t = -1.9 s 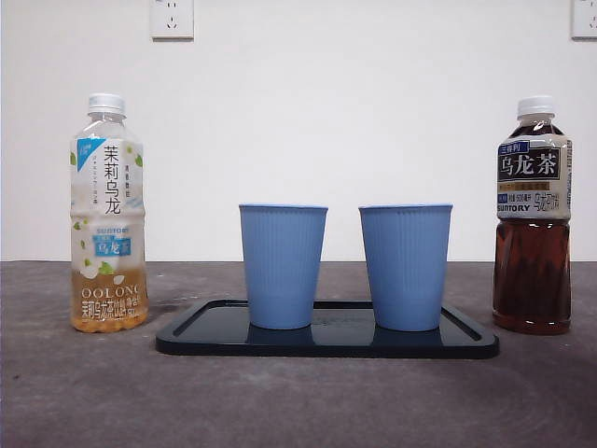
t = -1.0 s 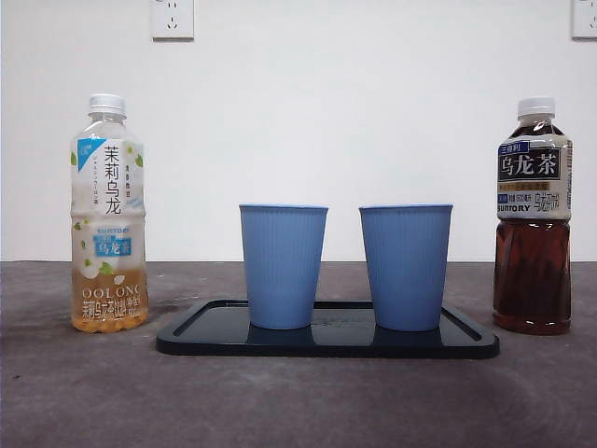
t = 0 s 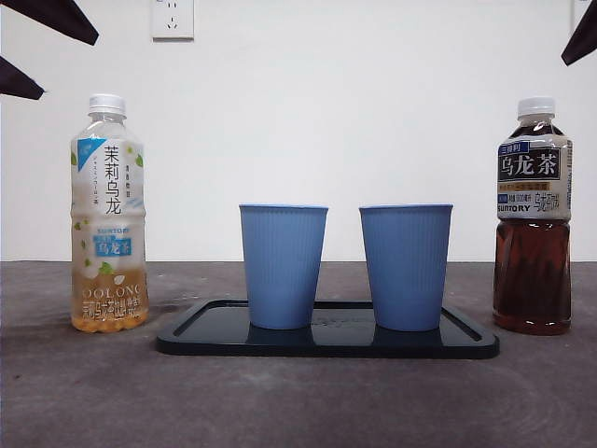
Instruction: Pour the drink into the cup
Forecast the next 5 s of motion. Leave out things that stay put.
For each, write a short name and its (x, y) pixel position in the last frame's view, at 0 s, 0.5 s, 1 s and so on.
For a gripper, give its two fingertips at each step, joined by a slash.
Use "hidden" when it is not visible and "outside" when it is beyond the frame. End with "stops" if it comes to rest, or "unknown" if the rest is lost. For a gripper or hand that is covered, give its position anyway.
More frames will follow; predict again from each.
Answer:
dark oolong tea bottle: (533, 217) (533, 217) (533, 217) (536, 217) (550, 209) (556, 162) (549, 151) (541, 154) (537, 123) (562, 75) (560, 169)
left gripper: (96, 40)/(42, 94) (96, 40)/(42, 94) (96, 40)/(42, 94) (96, 40)/(42, 94) (96, 40)/(42, 94) (96, 40)/(42, 95) (96, 40)/(42, 96) (98, 40)/(44, 96) (98, 39)/(43, 95) (94, 30)/(39, 89) (89, 37)/(31, 100)
right gripper: (564, 61)/(595, 98) (519, 141)/(595, 168) (486, 186)/(566, 206) (491, 206)/(547, 219) (508, 203)/(558, 209) (539, 187)/(573, 169) (550, 192)/(565, 168) (551, 193)/(555, 169) (530, 157)/(549, 135) (525, 78)/(574, 70) (516, 166)/(568, 174)

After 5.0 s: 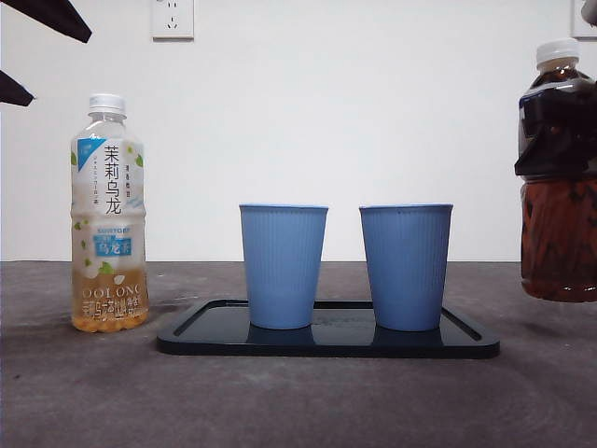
dark oolong tea bottle: (560, 174) (543, 215) stops
light jasmine tea bottle: (108, 217) (108, 217) (108, 217) (108, 217) (108, 217) (108, 217) (102, 210) (85, 194) (76, 171) (87, 176) (110, 168)
left gripper: (89, 37)/(31, 101) (89, 39)/(30, 102) (88, 56)/(25, 112) (99, 116)/(24, 156) (132, 173)/(59, 199) (150, 202)/(87, 217) (140, 201)/(91, 208) (129, 182)/(76, 186) (120, 164)/(68, 156) (122, 185)/(91, 163) (133, 190)/(122, 169)
right gripper: (516, 170)/(567, 179) (498, 206)/(551, 216) (501, 195)/(563, 208) (534, 121)/(587, 150) outside outside outside outside outside outside outside

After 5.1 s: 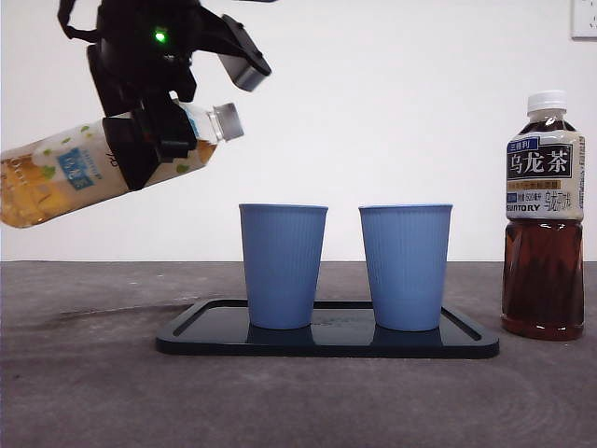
light jasmine tea bottle: (115, 165) (127, 169) (147, 155) (149, 157) (146, 178) (136, 133) (118, 132) (111, 176) (111, 208) (112, 216) (107, 217)
left gripper: (136, 189)/(129, 170) (149, 200)/(153, 179) (162, 187)/(175, 176) (160, 187)/(175, 177) (168, 205)/(171, 183) (175, 143)/(142, 120) (157, 135)/(106, 120) (145, 174)/(95, 171) (144, 203)/(97, 204) (146, 212)/(99, 213) (156, 187)/(83, 195)

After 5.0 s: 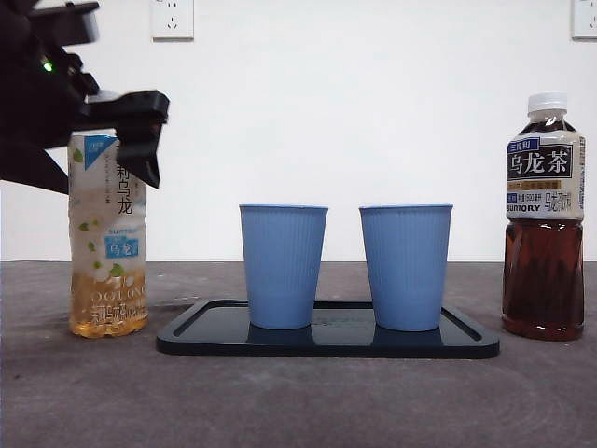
left gripper: (157, 186)/(82, 194) (104, 119)/(11, 134) outside outside outside outside outside outside outside outside outside

